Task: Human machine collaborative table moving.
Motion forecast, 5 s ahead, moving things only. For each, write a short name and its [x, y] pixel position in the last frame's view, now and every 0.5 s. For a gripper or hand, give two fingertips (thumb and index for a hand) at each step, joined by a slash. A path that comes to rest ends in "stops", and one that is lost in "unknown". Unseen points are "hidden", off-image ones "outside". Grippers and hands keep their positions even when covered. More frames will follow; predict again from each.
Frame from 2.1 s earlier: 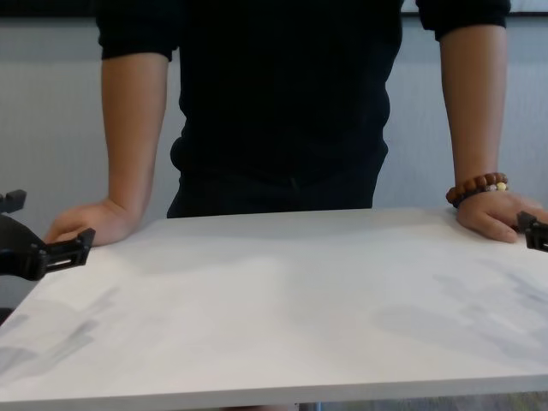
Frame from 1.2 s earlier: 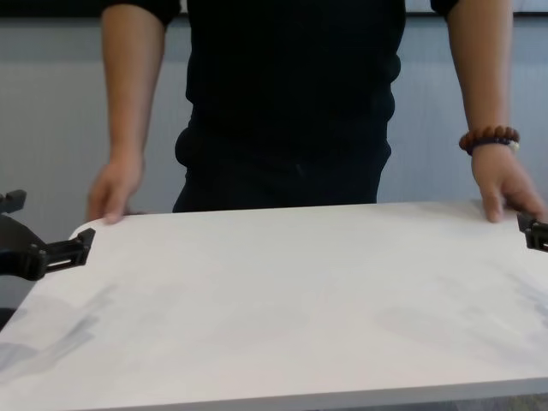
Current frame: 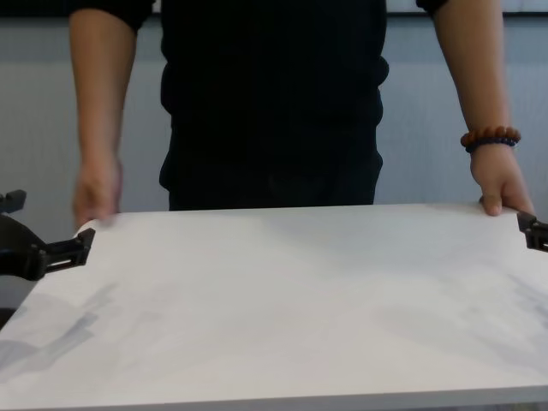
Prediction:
left gripper: [24, 194]/[93, 232] [24, 194]/[93, 232] [24, 194]/[93, 232] [28, 193]/[98, 232] [13, 200]/[86, 244] [0, 221]/[32, 256] outside outside outside outside outside
right gripper: [520, 215]/[546, 184] [520, 215]/[546, 184] [520, 215]/[546, 184] [529, 201]/[546, 176] outside [534, 227]/[546, 228] [526, 263]/[546, 301] [507, 313]/[546, 372] outside outside outside
hand on the left: [106, 223]/[79, 229] [110, 224]/[82, 229] [113, 225]/[85, 229] [114, 223]/[88, 226] [114, 220]/[90, 222] [115, 222]/[90, 223] [118, 221]/[91, 223] [117, 220]/[90, 224] [116, 221]/[89, 225] stops
hand on the right: [494, 214]/[532, 218] [492, 213]/[531, 217] [493, 213]/[532, 218] [479, 211]/[528, 212] [480, 212]/[534, 217] [481, 214]/[538, 221] [480, 216]/[546, 229] stops

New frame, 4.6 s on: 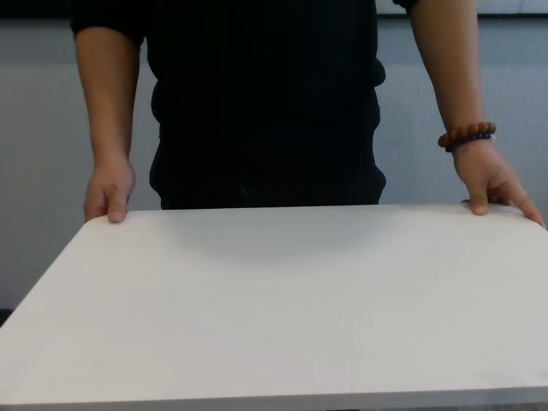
left gripper: outside outside outside outside outside outside outside [5, 346]/[1, 409] [13, 347]/[7, 409] [21, 344]/[15, 409] [29, 337]/[24, 409]
hand on the left: [116, 222]/[87, 226] [116, 222]/[86, 227] [117, 221]/[84, 229] [117, 221]/[82, 230] stops

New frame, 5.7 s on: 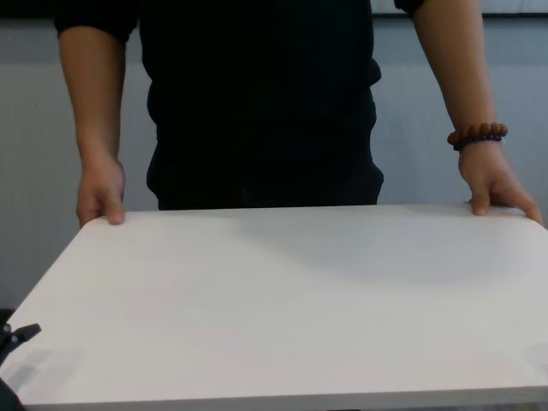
hand on the left: [116, 223]/[82, 229] [119, 222]/[85, 227] [123, 220]/[88, 225] [123, 219]/[90, 224] [123, 219]/[90, 224] [123, 220]/[90, 224] [121, 221]/[86, 227] [120, 223]/[78, 234] [119, 225]/[70, 242] [117, 225]/[60, 253] [117, 225]/[59, 253]

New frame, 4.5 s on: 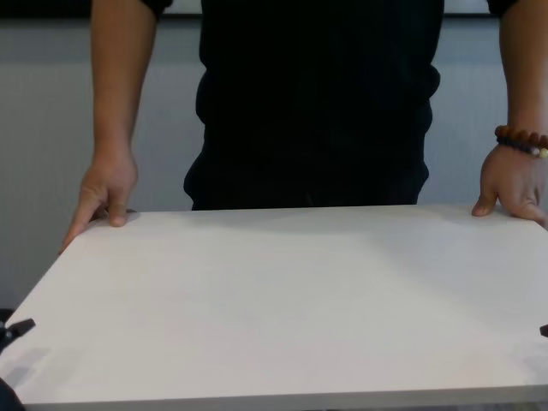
left gripper: [33, 322]/[32, 409] [41, 319]/[39, 409] [42, 327]/[39, 409] [40, 325]/[37, 409] [38, 324]/[36, 409] [39, 325]/[36, 409] [43, 330]/[39, 409] [47, 336]/[41, 409] [50, 343]/[44, 406] [54, 354]/[47, 393] [54, 354]/[47, 393]
right gripper: [540, 330]/[546, 409] [542, 330]/[546, 409] [543, 330]/[546, 409] [543, 328]/[546, 409] [543, 328]/[546, 409] [543, 330]/[546, 409] [544, 337]/[546, 406] [544, 344]/[546, 402] [545, 349]/[546, 396] [545, 350]/[546, 389] [545, 350]/[546, 389]
hand on the left: [117, 225]/[60, 253] [117, 225]/[59, 253] [116, 225]/[68, 245] [118, 224]/[75, 237] [119, 223]/[80, 232] [119, 223]/[81, 230] [119, 223]/[82, 230] [119, 223]/[82, 230] [119, 223]/[82, 229] [119, 223]/[82, 229] [107, 222]/[99, 229]
hand on the right: [476, 214]/[546, 229] [476, 215]/[546, 229] [475, 214]/[546, 229] [477, 214]/[546, 229] [478, 215]/[546, 229] [478, 215]/[546, 229] [478, 215]/[546, 229] [478, 215]/[546, 229] [478, 215]/[546, 229] [478, 215]/[546, 229] [507, 220]/[546, 230]

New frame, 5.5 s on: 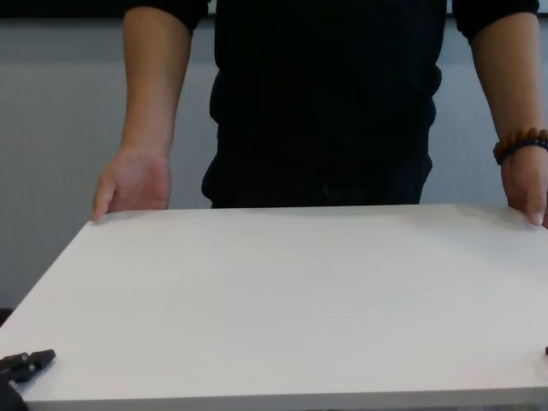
white table: [295, 307] [294, 307] [293, 307] [288, 301] [286, 280] [287, 262] [288, 247] [291, 242] [294, 241] [298, 240] [301, 243]
left gripper: [54, 354]/[47, 393] [52, 356]/[45, 395] [50, 359]/[44, 398] [39, 336]/[37, 377] [33, 315]/[33, 354] [53, 296]/[52, 332] [78, 281]/[76, 314] [107, 274]/[105, 307] [132, 271]/[129, 302] [156, 267]/[153, 298] [176, 269]/[172, 300]
right gripper: [545, 350]/[546, 389] [542, 353]/[546, 392] [536, 357]/[542, 396] [527, 353]/[533, 391] [510, 323]/[516, 360] [498, 296]/[504, 331] [487, 276]/[493, 309] [480, 270]/[487, 302] [476, 267]/[484, 301] [472, 265]/[481, 299] [470, 267]/[478, 299]
hand on the left: [95, 220]/[116, 228] [92, 222]/[113, 228] [90, 223]/[110, 228] [86, 208]/[104, 215] [77, 192]/[97, 199] [80, 181]/[99, 187] [85, 172]/[104, 178] [94, 171]/[112, 177] [101, 171]/[118, 177] [108, 172]/[125, 178] [113, 177]/[130, 183]
hand on the right: [537, 224]/[546, 231] [532, 227]/[546, 232] [527, 228]/[546, 233] [524, 224]/[546, 235] [522, 198]/[538, 212] [516, 184]/[531, 194] [513, 173]/[525, 181] [512, 171]/[519, 178] [509, 173]/[515, 179] [507, 175]/[511, 180] [504, 180]/[508, 186]

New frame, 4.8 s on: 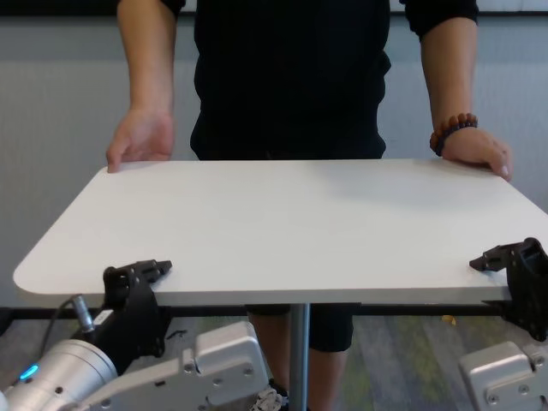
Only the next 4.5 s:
white table: [300, 239] [303, 246] [305, 249] [305, 251] [304, 251] [303, 251] [301, 251] [298, 252] [291, 253] [284, 254]
left gripper: [170, 265]/[167, 295] [180, 271]/[176, 302] [185, 275]/[182, 305] [188, 276]/[184, 307] [188, 275]/[184, 307] [186, 269]/[187, 309] [184, 260]/[191, 314] [179, 252]/[193, 319] [165, 248]/[186, 323] [151, 244]/[180, 328]
right gripper: [470, 264]/[479, 298] [471, 270]/[478, 301] [471, 273]/[478, 303] [471, 274]/[478, 304] [471, 274]/[478, 305] [470, 271]/[481, 312] [468, 267]/[487, 324] [464, 263]/[489, 334] [453, 264]/[477, 337] [441, 265]/[465, 340]
hand on the left: [112, 172]/[128, 178] [116, 181]/[132, 187] [119, 186]/[135, 191] [119, 188]/[135, 192] [120, 187]/[134, 193] [124, 185]/[130, 191] [127, 184]/[124, 188] [128, 182]/[119, 185] [123, 183]/[115, 185] [118, 184]/[111, 185]
hand on the right: [505, 176]/[509, 181] [504, 185]/[507, 190] [503, 188]/[507, 193] [504, 191]/[508, 196] [505, 193]/[508, 198] [494, 189]/[499, 193] [474, 183]/[487, 187] [457, 177]/[477, 182] [450, 176]/[471, 181] [443, 174]/[465, 179]

